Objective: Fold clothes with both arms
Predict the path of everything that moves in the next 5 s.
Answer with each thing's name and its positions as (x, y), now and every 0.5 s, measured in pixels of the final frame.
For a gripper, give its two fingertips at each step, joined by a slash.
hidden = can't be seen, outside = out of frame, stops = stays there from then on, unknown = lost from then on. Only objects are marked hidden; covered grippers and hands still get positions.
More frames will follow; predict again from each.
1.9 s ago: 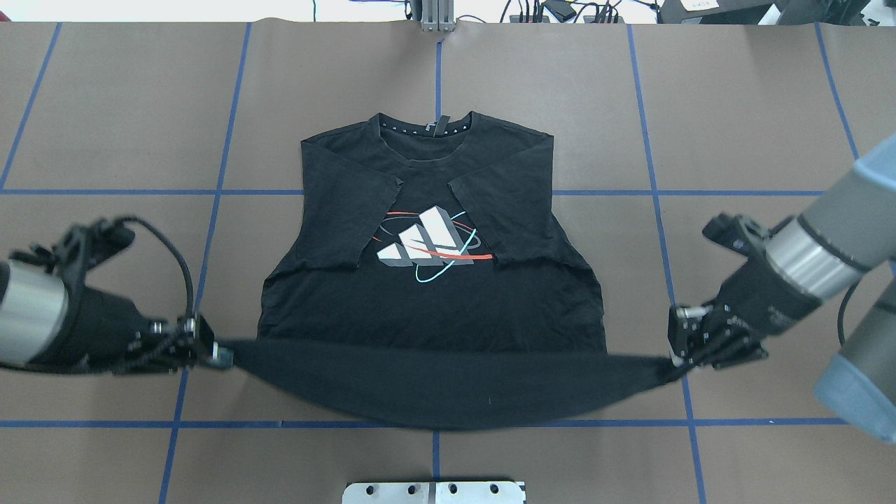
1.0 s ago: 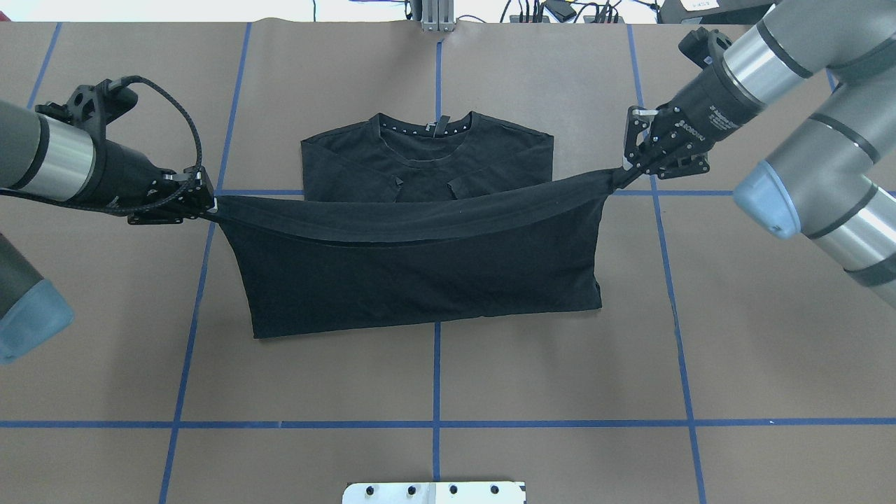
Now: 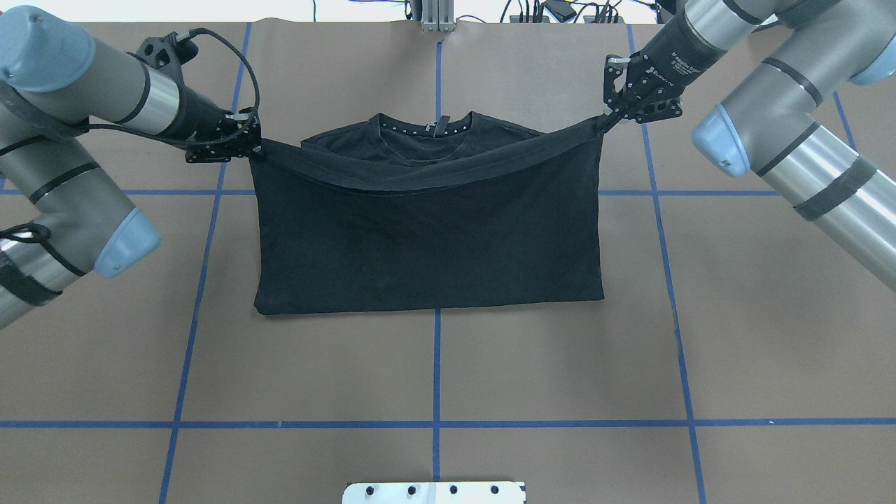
black t-shirt: (428, 218) (427, 216) (424, 209) (424, 201) (423, 195) (424, 192) (425, 197) stops
robot's left gripper: (262, 157)/(263, 156) (261, 146)/(262, 145) (257, 137)/(258, 137) (270, 110)/(272, 110) (266, 114)/(268, 113) (262, 120)/(264, 119) (272, 113)/(273, 113) (275, 109)/(285, 104) (251, 109)/(295, 87) (247, 92)/(292, 68) (248, 83)/(295, 58)
robot's right gripper: (599, 128)/(601, 129) (601, 125)/(603, 126) (599, 115)/(600, 116) (588, 100)/(589, 101) (590, 98)/(592, 99) (598, 102)/(599, 103) (589, 96)/(591, 96) (579, 91)/(585, 93) (562, 77)/(603, 99) (565, 133)/(610, 153) (563, 212)/(609, 226)

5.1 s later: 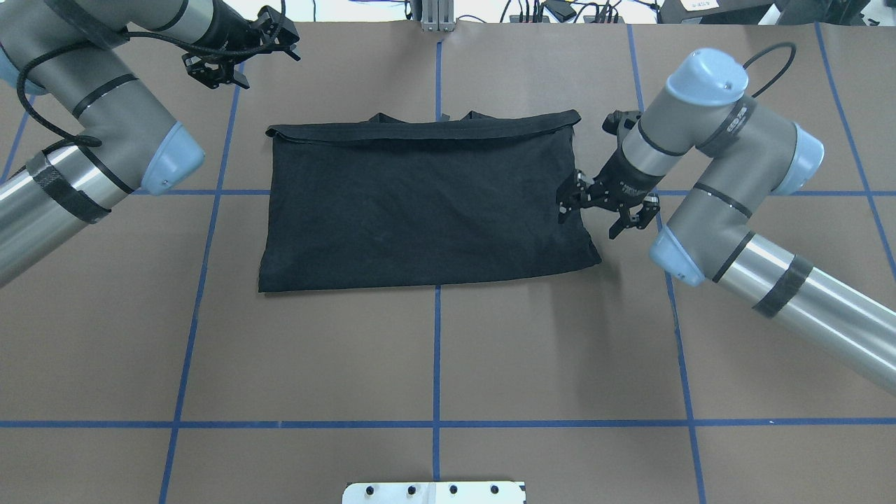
black t-shirt: (426, 203) (426, 203) (426, 204) (439, 220) (458, 257) (467, 304) (472, 328) stops
robot's left gripper: (248, 83)/(295, 58) (251, 81)/(298, 55) (253, 80)/(300, 55) (253, 81)/(300, 56) (253, 81)/(300, 56) (254, 81)/(301, 56) (258, 85)/(305, 60) (279, 138)/(327, 118) (270, 203)/(316, 187) (258, 244)/(306, 229) (263, 267)/(311, 254)
robot's right gripper: (562, 221)/(608, 235) (557, 246)/(603, 257) (570, 256)/(584, 259) (593, 288)/(594, 288) (586, 363)/(588, 363) (550, 455)/(551, 455) (530, 484)/(557, 487) (515, 406)/(573, 418) (516, 332)/(572, 349) (512, 308)/(568, 327) (515, 297)/(571, 317)

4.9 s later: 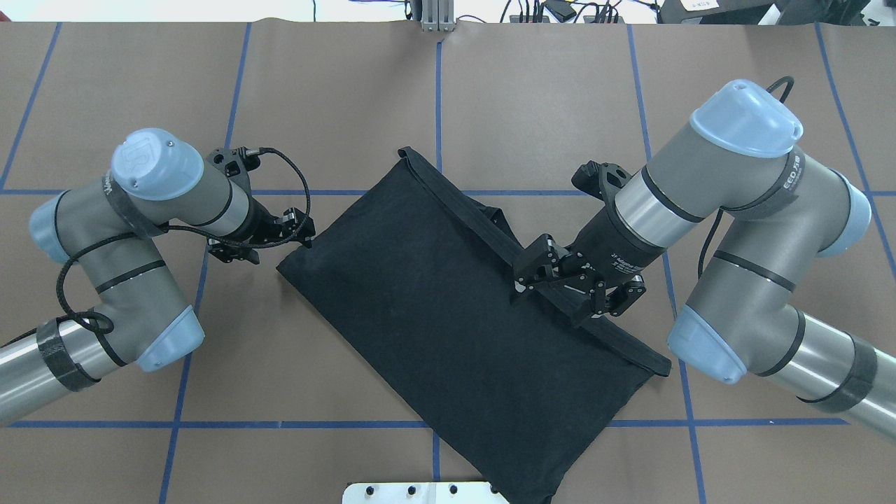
black t-shirt: (472, 328) (472, 328) (472, 328) (472, 328) (472, 328) (470, 325) (462, 317) (450, 303) (433, 270) (426, 253) (424, 243)
robot's left gripper: (262, 266)/(310, 252) (267, 270)/(311, 258) (272, 273)/(310, 263) (276, 276)/(309, 267) (284, 275)/(305, 270) (297, 270)/(298, 270) (281, 238)/(282, 238) (304, 185)/(305, 185) (315, 138)/(316, 138) (333, 109)/(334, 109) (340, 97)/(341, 97)
robot's right gripper: (515, 298)/(570, 318) (517, 294)/(572, 314) (517, 294)/(572, 313) (518, 291)/(574, 311) (519, 290)/(574, 310) (520, 289)/(575, 309) (524, 280)/(579, 301) (527, 274)/(581, 295) (529, 273)/(583, 294) stops

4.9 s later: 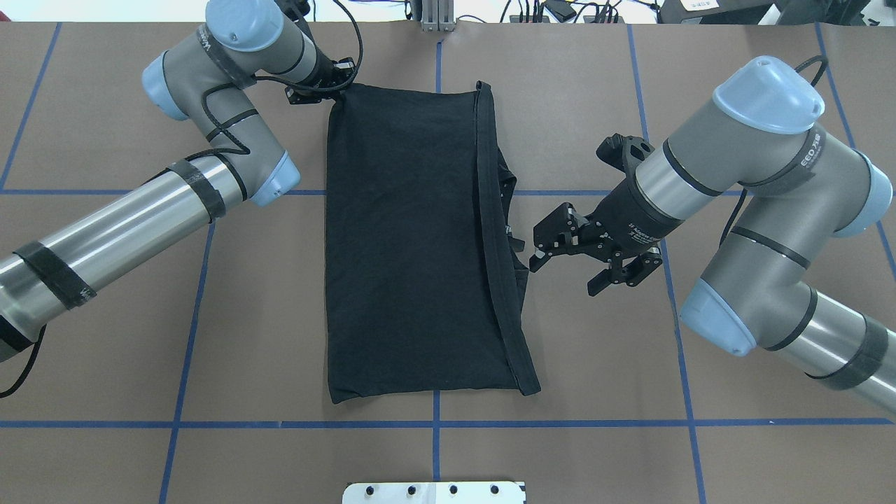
robot's left gripper: (339, 98)/(340, 98) (343, 93)/(344, 93) (336, 94)/(352, 87) (308, 79)/(351, 62) (287, 91)/(330, 75) (261, 107)/(305, 92) (251, 114)/(295, 100) stops
robot's right gripper: (532, 269)/(586, 290) (532, 266)/(585, 287) (530, 261)/(583, 283) (523, 248)/(576, 267) (503, 268)/(556, 281) (492, 295)/(547, 298) (491, 319)/(544, 310) stops

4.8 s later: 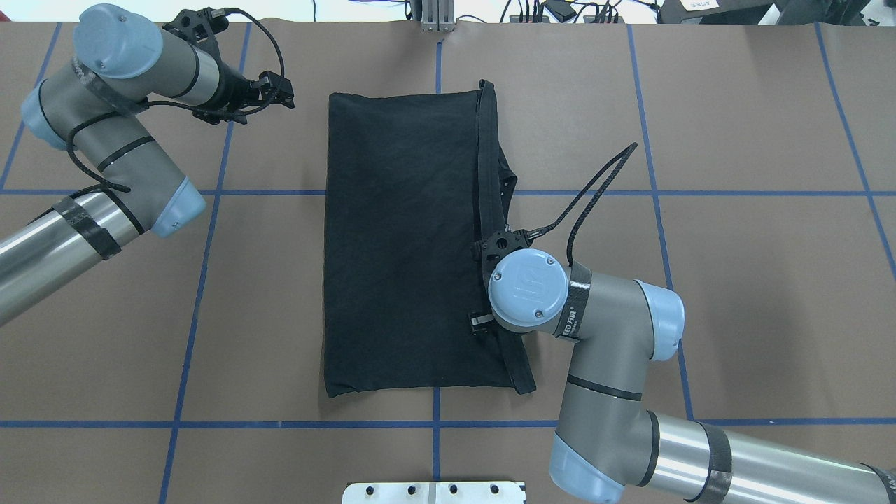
robot's right gripper: (489, 324)/(539, 310) (494, 324)/(543, 309) (505, 317)/(554, 301) (523, 306)/(572, 288) (552, 300)/(602, 279) (539, 308)/(589, 285) (521, 324)/(569, 300) (503, 321)/(550, 296) (505, 321)/(551, 297) (513, 321)/(559, 297) (520, 316)/(566, 293)

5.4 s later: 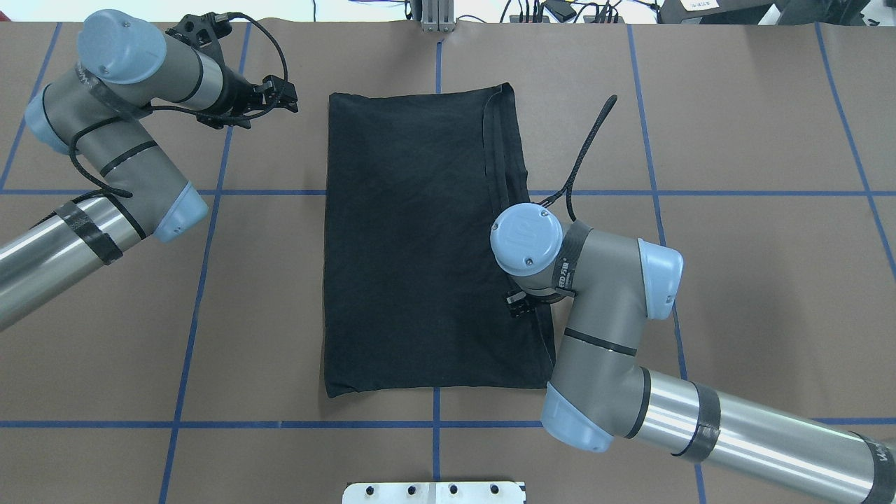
robot's right gripper: (534, 307)/(580, 283) (564, 295)/(611, 271) (564, 282)/(612, 257) (511, 264)/(558, 238) (491, 254)/(536, 229) (506, 262)/(550, 237) (518, 258)/(561, 234) (558, 245)/(601, 219) (584, 226)/(629, 200) (541, 221)/(586, 196) (500, 213)/(544, 189)

